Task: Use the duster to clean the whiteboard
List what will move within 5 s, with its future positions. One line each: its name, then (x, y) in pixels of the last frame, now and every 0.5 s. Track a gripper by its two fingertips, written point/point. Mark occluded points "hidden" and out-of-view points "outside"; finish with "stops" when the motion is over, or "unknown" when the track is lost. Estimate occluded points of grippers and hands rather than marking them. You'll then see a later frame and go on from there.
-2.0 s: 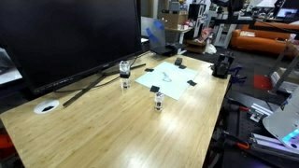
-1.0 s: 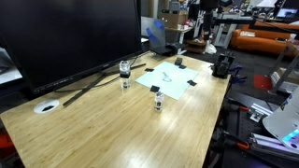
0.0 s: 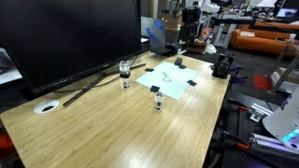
gripper: (191, 44)/(185, 48) (183, 48)/(172, 51) (183, 48)/(171, 51) (180, 50)/(168, 51) (179, 55)/(167, 54) (177, 55)/(166, 54) (180, 56)/(169, 55) (184, 59)/(174, 59) (185, 61)/(175, 60) (184, 62)/(174, 61) (180, 62)/(175, 62)

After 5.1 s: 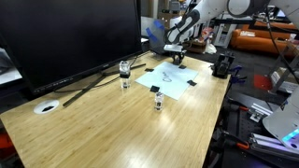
black duster: (177, 61) (173, 60) (166, 62) (162, 65) (162, 65) (161, 65) (161, 66) stops
gripper: (180, 62)/(175, 61) (178, 61)/(172, 60) (168, 63)/(163, 62) (166, 66)/(160, 65) (165, 67)/(160, 65) (165, 67)/(159, 65) (164, 68)/(159, 66) (162, 69)/(158, 67) stops

